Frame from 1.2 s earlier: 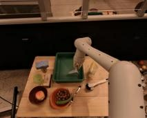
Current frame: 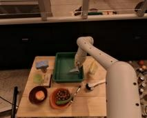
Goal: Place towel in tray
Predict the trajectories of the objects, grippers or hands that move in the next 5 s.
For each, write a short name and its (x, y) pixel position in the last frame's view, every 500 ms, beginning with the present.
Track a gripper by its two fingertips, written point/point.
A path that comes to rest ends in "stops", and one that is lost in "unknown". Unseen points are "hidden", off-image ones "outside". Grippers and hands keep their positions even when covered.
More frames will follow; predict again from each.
gray folded towel: (75, 70) (75, 70) (74, 72) (73, 74) stops
robot's right gripper: (78, 69)/(77, 69) (78, 69)/(77, 69) (79, 71)/(71, 69) (80, 71)/(67, 67) (79, 69)/(66, 66) stops

